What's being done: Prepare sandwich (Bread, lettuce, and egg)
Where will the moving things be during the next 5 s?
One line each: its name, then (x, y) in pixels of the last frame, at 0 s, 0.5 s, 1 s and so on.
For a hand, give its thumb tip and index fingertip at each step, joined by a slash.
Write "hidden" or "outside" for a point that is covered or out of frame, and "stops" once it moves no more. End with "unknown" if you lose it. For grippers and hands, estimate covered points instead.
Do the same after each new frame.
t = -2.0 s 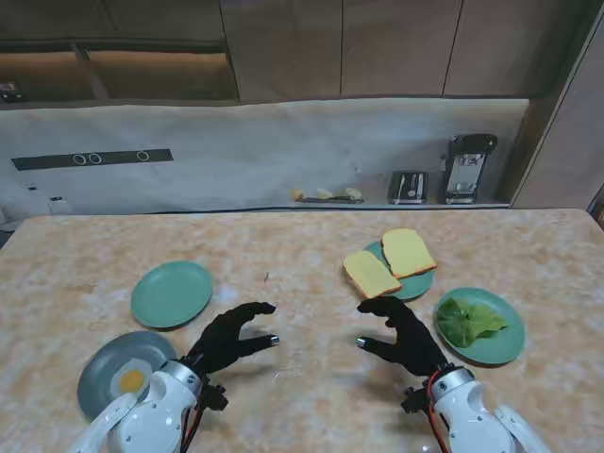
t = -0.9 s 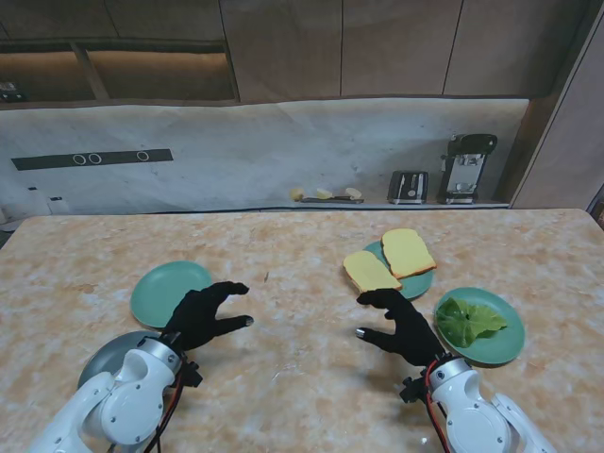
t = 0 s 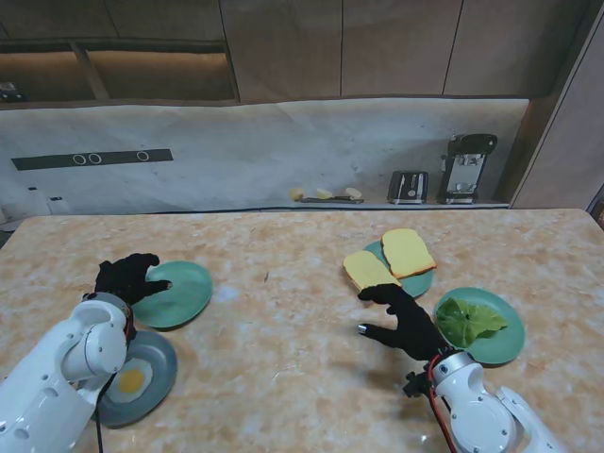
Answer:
green plate: (172, 294) (172, 294) (172, 294) (174, 295) (184, 299) (198, 304) (219, 305) (242, 308) (270, 318) (291, 331) (300, 340)
left robot hand: (171, 285)/(158, 260) (150, 285)/(133, 265) (148, 287)/(132, 270) (148, 292)/(133, 273) (158, 292)/(145, 271) (174, 290)/(164, 270) (196, 289)/(189, 269) (218, 291)/(214, 272) (246, 301)/(246, 282) (267, 311)/(269, 293) (276, 315)/(278, 298)
right robot hand: (359, 328)/(359, 296) (357, 330)/(356, 296) (358, 331)/(357, 297) (360, 332)/(359, 298) (364, 334)/(364, 300) (367, 335)/(367, 301) (369, 336)/(370, 302) (371, 337)/(372, 303) stops

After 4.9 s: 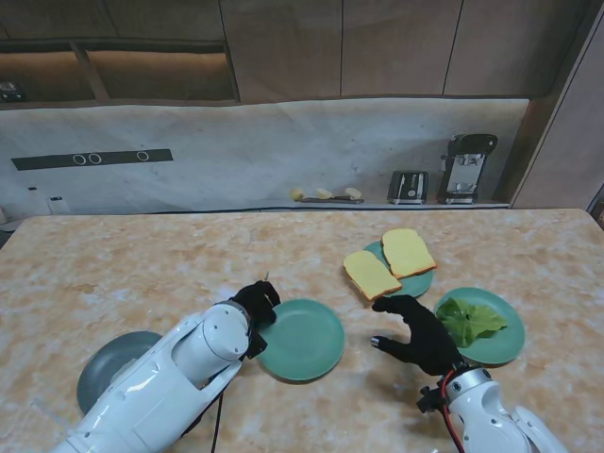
left robot hand: (275, 317)/(277, 300) (285, 307)/(280, 285) (273, 305)/(269, 276) (261, 319)/(256, 286) (256, 327)/(250, 293) (253, 329)/(247, 296) stops
right robot hand: (372, 342)/(373, 307) (371, 339)/(372, 305) (370, 323)/(369, 290) (386, 288)/(386, 261) (401, 264)/(407, 242) (405, 254)/(418, 234) (401, 249)/(422, 234) (399, 247)/(423, 233) (399, 247)/(424, 234) (400, 250)/(426, 237) (400, 252)/(426, 239)

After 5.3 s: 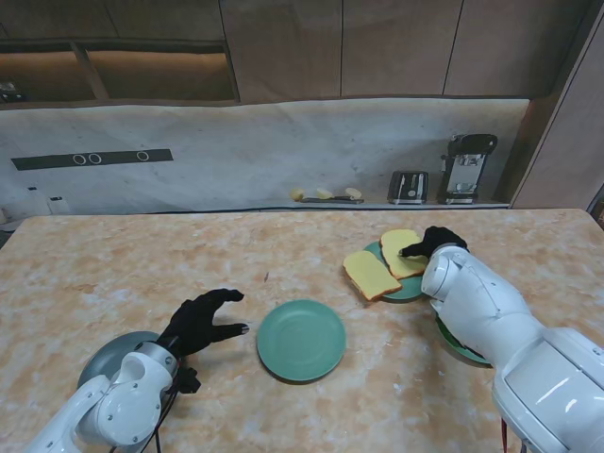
bread slice: (406, 254) (405, 259) (405, 258) (402, 252) (398, 244) (390, 238) (363, 259) (329, 287) (314, 314) (306, 328) (304, 336)
left robot hand: (247, 328)/(243, 296) (246, 328)/(241, 296) (245, 328)/(239, 296) (242, 327)/(237, 295) (240, 326)/(235, 294) (238, 326)/(234, 293) (236, 327)/(231, 294) (230, 328)/(226, 295) (227, 331)/(223, 297) stops
right robot hand: (400, 253)/(426, 240) (407, 261)/(425, 241) (409, 260)/(423, 240) (407, 252)/(418, 232) (403, 241)/(411, 221) (393, 237)/(400, 216) (367, 257)/(372, 234) (335, 284)/(332, 255) (322, 309)/(310, 278) (315, 322)/(297, 293) (315, 329)/(293, 304)

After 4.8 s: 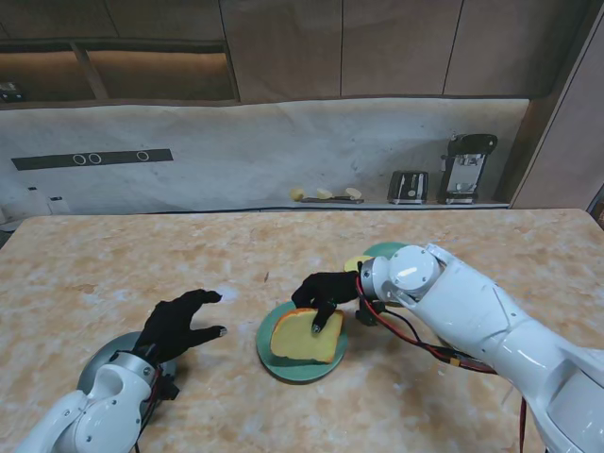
left robot hand: (226, 331)/(221, 297) (225, 330)/(219, 297) (223, 330)/(217, 297) (224, 331)/(218, 297) (230, 332)/(224, 298) (234, 332)/(229, 298) (236, 333)/(231, 299) (238, 334)/(232, 300) stops
right robot hand: (315, 329)/(294, 301) (314, 329)/(291, 309) (316, 323)/(291, 307) (326, 314)/(303, 295) (369, 303)/(352, 277) (435, 307)/(422, 277) (469, 323)/(458, 288) (478, 334)/(463, 291) (478, 340)/(461, 292) (478, 341)/(459, 297) (478, 339)/(460, 303)

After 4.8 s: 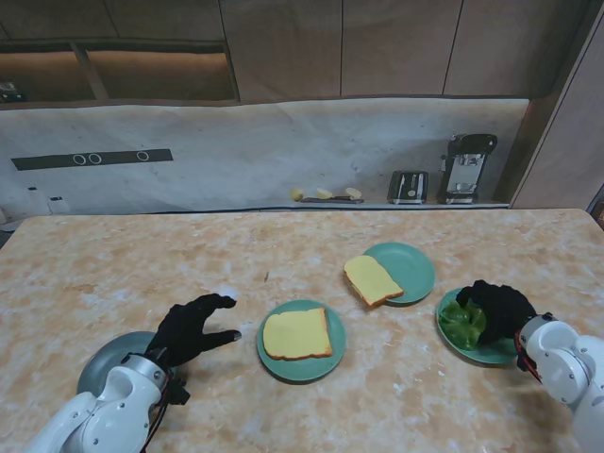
green plate: (301, 340) (301, 340) (301, 340) (301, 340) (301, 340) (301, 340) (301, 340) (301, 340) (300, 338) (299, 332) (298, 324)
bread slice: (297, 334) (297, 334) (297, 334) (297, 334) (297, 334) (297, 334) (297, 334) (297, 334) (297, 332) (295, 325) (294, 318)
green lettuce leaf: (468, 323) (466, 324) (460, 317) (421, 304) (352, 313) (315, 319) (299, 322) (292, 326) (288, 330) (288, 333) (287, 327)
left robot hand: (241, 335)/(235, 303) (238, 334)/(233, 302) (236, 332)/(231, 300) (233, 330)/(228, 298) (227, 332)/(220, 300) (225, 332)/(217, 300) (224, 333)/(217, 301) (226, 334)/(220, 302) (229, 336)/(224, 303) stops
right robot hand: (478, 342)/(460, 301) (477, 334)/(460, 307) (472, 323)/(456, 304) (435, 311)/(417, 291) (367, 319)/(347, 300) (330, 323)/(311, 307) (314, 326)/(295, 310) (306, 332)/(289, 313) (300, 339)/(284, 315) (297, 348)/(280, 311) (298, 348)/(278, 295)

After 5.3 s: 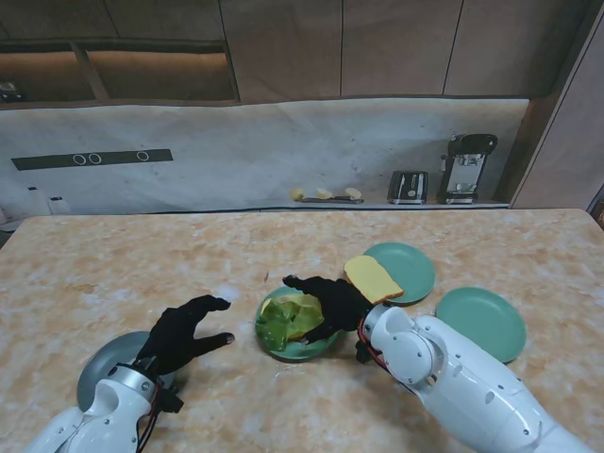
left robot hand: (234, 338)/(229, 305) (240, 343)/(237, 308) (240, 346)/(239, 311) (234, 347)/(232, 312) (225, 349)/(221, 314) (196, 361)/(192, 324) (177, 371)/(167, 333) (160, 382)/(142, 343) (157, 385)/(137, 348) (151, 386)/(134, 350) (147, 383)/(135, 347)
right robot hand: (302, 341)/(285, 281) (349, 317)/(338, 273) (369, 318)/(357, 273) (377, 333)/(366, 282) (381, 365)/(371, 308) (374, 380)/(365, 322) (370, 383)/(361, 325) (366, 383)/(358, 325) (364, 383)/(356, 326) stops

